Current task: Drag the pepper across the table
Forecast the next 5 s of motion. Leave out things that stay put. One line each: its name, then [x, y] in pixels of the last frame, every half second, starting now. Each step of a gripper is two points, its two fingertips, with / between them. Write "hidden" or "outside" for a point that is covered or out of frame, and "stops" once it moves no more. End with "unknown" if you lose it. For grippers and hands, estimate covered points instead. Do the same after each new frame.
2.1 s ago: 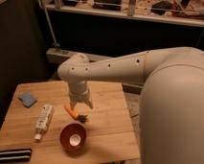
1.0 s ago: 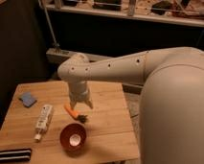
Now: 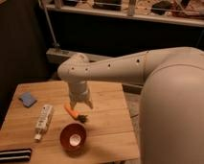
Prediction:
robot's right gripper: [71, 108]/[91, 106] [65, 103]/[85, 99] [61, 103]/[78, 94] [66, 103]/[80, 91] [63, 109]/[77, 97] [61, 116]/[75, 104] [60, 118]/[73, 107] [62, 119]/[76, 107] [65, 115]/[78, 104] [65, 116]/[78, 105] [66, 117]/[79, 106]

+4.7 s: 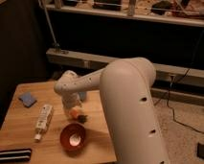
orange toy carrot: [76, 114] [76, 114] [76, 114] [76, 114] [76, 114] [77, 114] [78, 114] [80, 113] [83, 112] [84, 112] [88, 111]
robot's right gripper: [65, 116]/[79, 105] [66, 117]/[79, 107] [66, 118]/[80, 108] [66, 118]/[79, 107] [67, 117]/[79, 108] [69, 116]/[78, 109] [71, 116]/[80, 109] [74, 115]/[83, 109] [78, 114]/[87, 108] [80, 114]/[89, 108] [83, 114]/[92, 108]

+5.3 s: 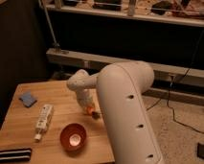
orange toy carrot: [91, 110] [92, 111] [95, 110] [97, 110] [100, 110] [105, 110] [111, 110] [114, 109] [118, 110] [122, 111] [129, 113]
robot's right gripper: [84, 113]/[93, 107] [87, 113]/[96, 107] [88, 111]/[98, 106] [90, 111]/[100, 106] [93, 111]/[103, 106] [101, 110]/[108, 107] [107, 109]/[113, 107] [110, 109]/[116, 107] [114, 108]/[120, 105] [119, 110]/[125, 108] [127, 112]/[134, 110]

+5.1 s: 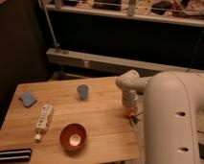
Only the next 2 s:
orange toy carrot: [131, 114] [140, 116] [146, 118] hidden hidden
robot's right gripper: [129, 112]/[135, 111] [135, 116]/[147, 113] [135, 117]/[155, 113] [136, 118]/[156, 114] [132, 116]/[152, 112]

